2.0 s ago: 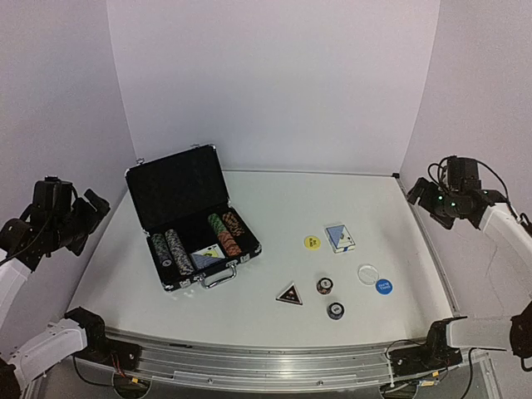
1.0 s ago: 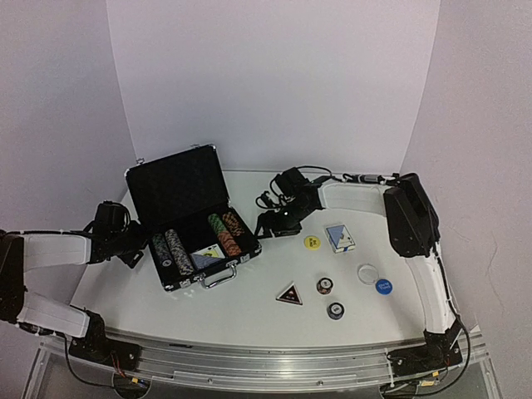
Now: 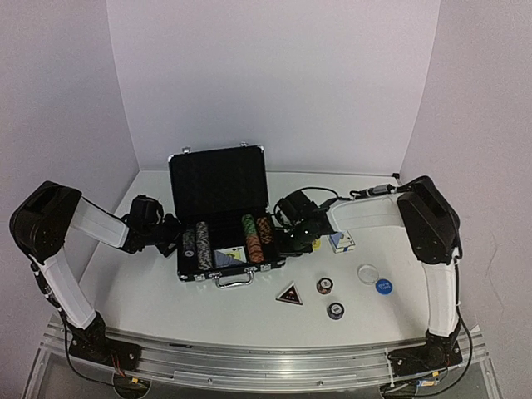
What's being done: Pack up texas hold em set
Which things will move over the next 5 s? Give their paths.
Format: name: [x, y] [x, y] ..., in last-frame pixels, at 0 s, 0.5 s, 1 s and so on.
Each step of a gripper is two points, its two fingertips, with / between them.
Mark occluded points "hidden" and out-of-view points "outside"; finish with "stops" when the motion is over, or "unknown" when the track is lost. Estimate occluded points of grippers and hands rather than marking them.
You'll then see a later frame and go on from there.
black poker case: [224, 214] [238, 217] stops
robot's left gripper: [180, 242]/[196, 222] [193, 242]/[209, 222] [192, 242]/[210, 223] [194, 239]/[212, 221] [194, 238]/[213, 221] [194, 238]/[213, 221] [196, 236]/[215, 219] [196, 235]/[216, 218] [196, 235]/[216, 218] [181, 226]/[204, 209] [122, 223]/[146, 201]
robot's right gripper: [278, 254]/[281, 254] [289, 263]/[299, 263] [285, 255]/[297, 254] [285, 244]/[297, 243] [284, 248]/[297, 246] [282, 246]/[295, 245] [283, 237]/[295, 236] [284, 237]/[296, 236] [287, 241]/[298, 239] [297, 231]/[323, 230] [318, 271]/[345, 268]

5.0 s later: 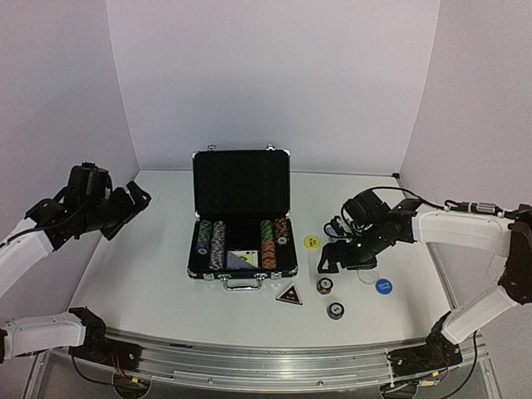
orange-black chip stack: [324, 285] [324, 285] [324, 285] hidden hidden hidden hidden [317, 274] [313, 270] [310, 275] [309, 277]
robot's left gripper: [125, 220]/[149, 198] [119, 244]/[144, 222] [122, 246]/[147, 226] [123, 246]/[148, 225] [123, 248]/[148, 227] [121, 247]/[145, 224] [121, 246]/[144, 223] [137, 245]/[159, 222] [234, 247]/[252, 228] [286, 274]/[298, 251] [295, 284]/[305, 264]
robot's right gripper: [319, 270]/[346, 267] [316, 290]/[340, 282] [316, 292]/[335, 284] [317, 291]/[331, 285] [317, 290]/[331, 286] [319, 290]/[331, 287] [321, 294]/[333, 291] [314, 273]/[325, 269] [306, 277]/[315, 271] [302, 285]/[309, 277] [301, 285]/[308, 276]

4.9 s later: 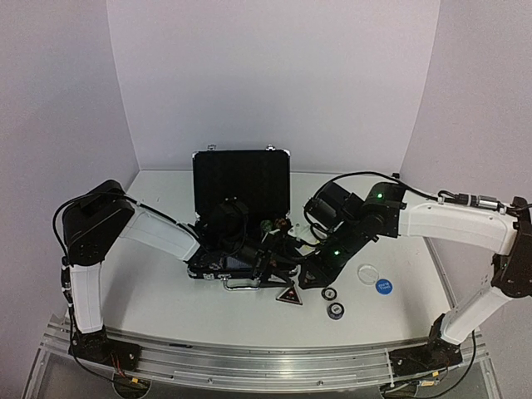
orange-black chip stack: [309, 277] [308, 278] [308, 281] [302, 272] [289, 228] [285, 238] [283, 244] stops
robot's left gripper: [294, 283]/[305, 262] [301, 290]/[309, 273] [306, 285]/[308, 279] [305, 278]/[307, 276] [287, 225]/[290, 227] [279, 245]/[281, 248] [281, 245]/[283, 248] [280, 241]/[283, 246] stops
robot's right gripper: [301, 285]/[309, 276] [301, 285]/[308, 276] [299, 288]/[306, 278] [294, 286]/[314, 262] [321, 247]/[352, 229] [345, 240]/[379, 232] [346, 246]/[379, 239] [346, 247]/[379, 239] [345, 249]/[378, 240] stops

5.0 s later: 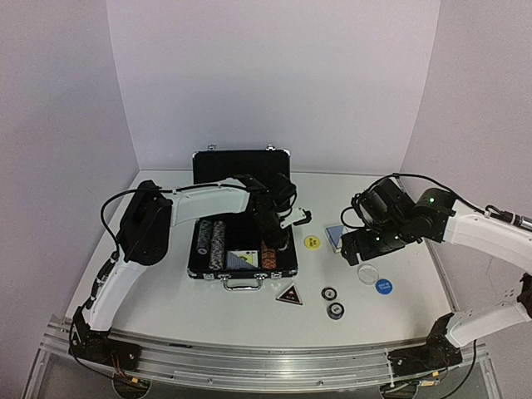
robot's left gripper: [277, 240]/[281, 246] [277, 226]/[280, 233] [270, 225]/[279, 243] [272, 226]/[285, 254] [271, 229]/[283, 257] [270, 222]/[283, 249] [270, 218]/[282, 243] [274, 216]/[287, 241] [250, 181]/[280, 200] [202, 233]/[235, 241] [195, 232]/[229, 238]
robot's right gripper: [343, 252]/[375, 242] [343, 253]/[375, 242] [342, 253]/[374, 243] [340, 257]/[371, 246] [340, 258]/[371, 246] [339, 258]/[369, 246] [338, 261]/[368, 248] [333, 263]/[364, 252] [321, 281]/[349, 277] [320, 290]/[344, 286] [321, 297]/[341, 292]

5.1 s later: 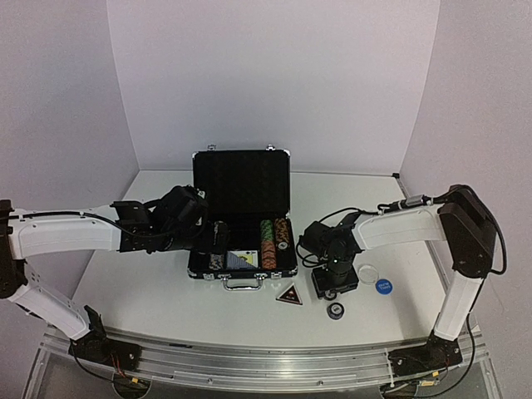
thin orange-black chip stack: [329, 293] [327, 294] [327, 294] [321, 285] [316, 277] [315, 282] [313, 285] [312, 284] [311, 285] [300, 246] [285, 244]
robot's left gripper: [193, 233]/[228, 237] [193, 232]/[227, 237] [191, 233]/[225, 237] [192, 231]/[226, 232] [249, 253]/[270, 239] [290, 284]/[300, 265] [300, 288]/[307, 272] [305, 289]/[310, 281] [308, 288]/[309, 287] [298, 248]/[298, 248] [285, 243]/[285, 244]
robot's right gripper: [320, 296]/[339, 292] [319, 296]/[334, 293] [321, 295]/[332, 293] [320, 284]/[331, 281] [310, 280]/[319, 274] [306, 287]/[313, 279] [306, 291]/[313, 283] [306, 290]/[313, 281] [307, 290]/[313, 281] [317, 259]/[345, 238] [350, 241]/[382, 234]

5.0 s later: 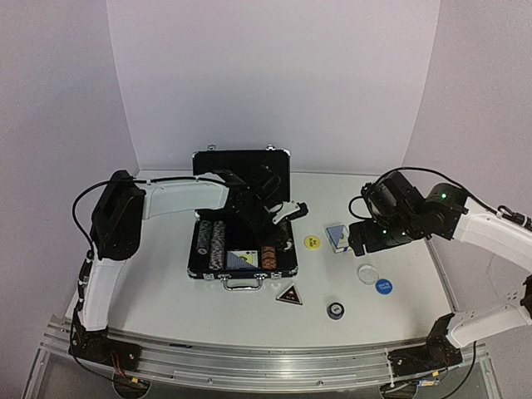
robot's left gripper: [283, 245]/[283, 246] [281, 253]/[282, 254] [280, 250]/[281, 251] [280, 246]/[282, 251] [279, 232]/[282, 237] [269, 194]/[288, 220] [207, 222]/[237, 225] [203, 229]/[233, 231] [201, 229]/[230, 231] [197, 228]/[226, 230] [195, 228]/[224, 231]
robot's right gripper: [350, 241]/[383, 234] [352, 245]/[384, 238] [351, 249]/[382, 241] [349, 251]/[380, 243] [348, 253]/[379, 245] [342, 272]/[371, 263] [326, 305]/[356, 299] [322, 312]/[348, 308] [325, 315]/[348, 310] [326, 316]/[344, 311] [327, 316]/[343, 312]

